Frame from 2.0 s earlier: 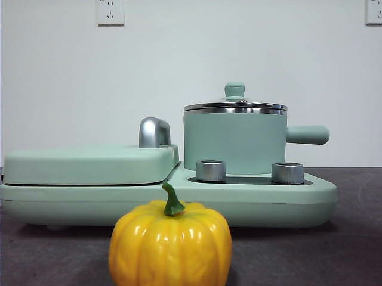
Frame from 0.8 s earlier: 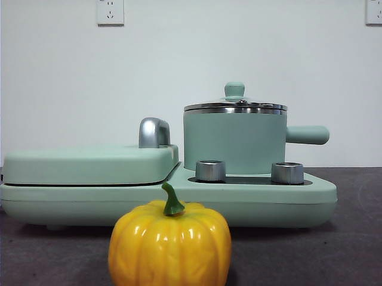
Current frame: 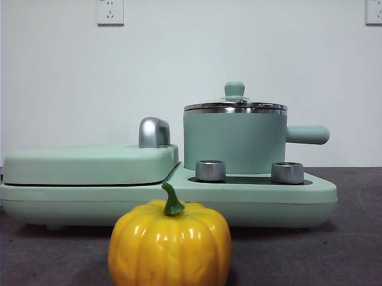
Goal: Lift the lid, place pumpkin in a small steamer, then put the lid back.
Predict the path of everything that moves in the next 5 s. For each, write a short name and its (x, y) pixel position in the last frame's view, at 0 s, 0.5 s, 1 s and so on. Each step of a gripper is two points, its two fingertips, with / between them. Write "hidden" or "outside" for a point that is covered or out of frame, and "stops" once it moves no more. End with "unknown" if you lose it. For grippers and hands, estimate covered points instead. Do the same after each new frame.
glass lid with green knob: (235, 101) (235, 101) (235, 101) (235, 101) (235, 101) (235, 101) (235, 101) (235, 101) (235, 101) (236, 100) (230, 87)
left gripper: outside (73, 19)/(70, 22) (100, 23)/(86, 29) (119, 10)/(103, 17) (161, 16)/(143, 25) (212, 38)/(193, 47) (239, 63)/(219, 70) (249, 81)/(230, 86) (251, 90)/(235, 94) (248, 92)/(240, 94) (243, 78)/(235, 81)

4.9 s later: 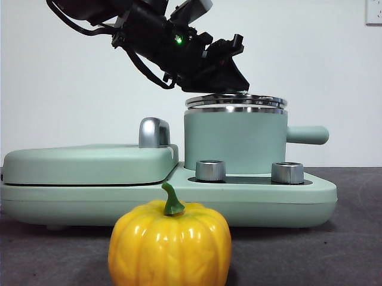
glass lid with green knob: (236, 97) (215, 64) (173, 38) (92, 33) (35, 31) (22, 30) stops
yellow toy pumpkin: (170, 246) (170, 246) (170, 246) (170, 246) (170, 246) (170, 246) (170, 246) (170, 246) (170, 246) (171, 246) (177, 249)
left gripper: (248, 89)/(241, 91) (228, 50)/(220, 54) (186, 19)/(177, 26) (109, 13)/(97, 22) (51, 14)/(38, 21) (37, 14)/(24, 20) stops
right gripper: outside outside outside outside (252, 11)/(258, 16) (207, 75)/(221, 83) (176, 165)/(196, 162) (159, 222)/(188, 208) (149, 248)/(182, 233) (150, 251)/(181, 236) (157, 255)/(187, 238)

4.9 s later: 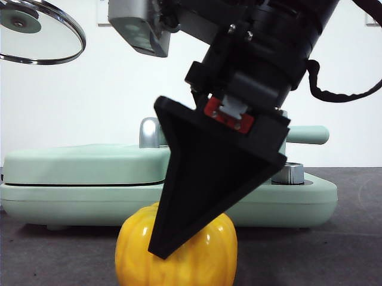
yellow toy pumpkin: (176, 248) (181, 251) (168, 213) (157, 104) (185, 18) (241, 23) (250, 62) (235, 101) (231, 129) (229, 147) (229, 150)
right gripper: (156, 255)/(186, 238) (160, 255)/(190, 237) (138, 192)/(188, 187) (124, 75)/(186, 82) (155, 0)/(213, 8) (217, 12)/(264, 14) (228, 49)/(271, 51) (214, 92)/(251, 91) (211, 120)/(247, 118) (210, 138)/(245, 136) (209, 140)/(244, 139)

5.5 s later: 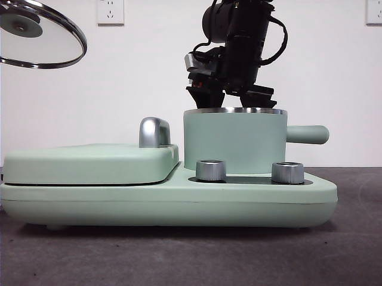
glass lid with green knob: (22, 33) (20, 35) (20, 35) (21, 34) (35, 33) (77, 38) (140, 56) (192, 69) (220, 73) (234, 82) (235, 89)
left gripper: (38, 17)/(25, 23) (37, 20)/(24, 26) (37, 20)/(24, 26) (38, 19)/(25, 25) (51, 18)/(38, 24) (93, 21)/(80, 29) (156, 39)/(145, 47) (206, 54)/(197, 59) (233, 60)/(224, 63) (246, 70)/(238, 73) (248, 79)/(239, 82)
right gripper: (208, 141)/(242, 139) (207, 125)/(243, 125) (221, 51)/(254, 59) (255, 38)/(289, 47) (305, 36)/(342, 49) (338, 30)/(378, 47) outside outside outside outside outside

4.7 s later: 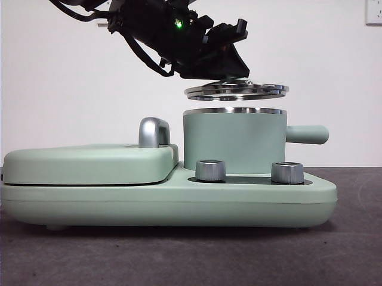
glass lid with green knob: (236, 85) (235, 92) (233, 99) stops
left gripper: (249, 74)/(241, 77) (247, 82)/(239, 84) (246, 91)/(238, 93) (247, 92)/(238, 94) (247, 93)/(239, 95) (247, 94)/(239, 96) (246, 89)/(235, 92) (228, 56)/(202, 66) (160, 52)/(131, 68) (87, 56)/(55, 72) (39, 65)/(21, 74)
right gripper: outside outside outside outside outside outside outside outside outside (325, 55)/(364, 67) (339, 59)/(361, 67)

